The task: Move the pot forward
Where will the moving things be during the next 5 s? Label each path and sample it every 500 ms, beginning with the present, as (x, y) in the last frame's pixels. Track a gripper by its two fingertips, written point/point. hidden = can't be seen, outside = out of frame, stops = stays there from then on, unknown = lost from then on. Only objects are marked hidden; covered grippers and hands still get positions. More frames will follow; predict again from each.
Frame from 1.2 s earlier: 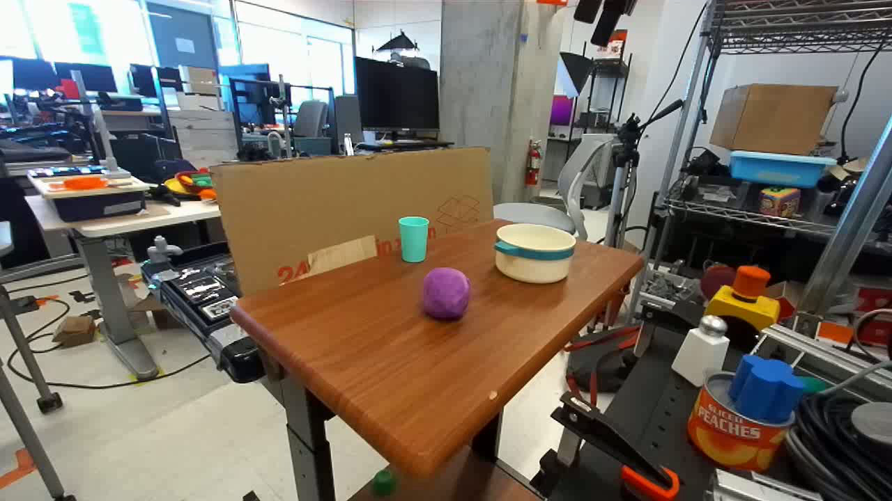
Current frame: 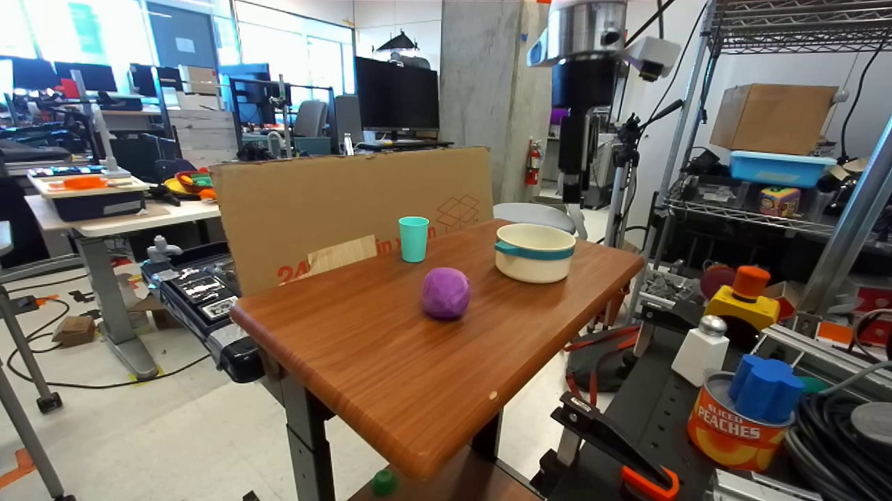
cream pot with teal rim: (534, 252) (534, 252) (533, 250) (533, 245) (539, 200) (533, 184) (523, 180) (512, 200) (510, 216) stops
gripper: (581, 190)/(573, 202) (554, 221)/(551, 243) (541, 249)/(540, 273) (535, 258)/(535, 267) (537, 219)/(536, 220) (537, 168)/(536, 169) (511, 185)/(509, 185) (500, 207)/(498, 208) (498, 224)/(497, 225) (492, 213)/(484, 218) (474, 152)/(454, 164)

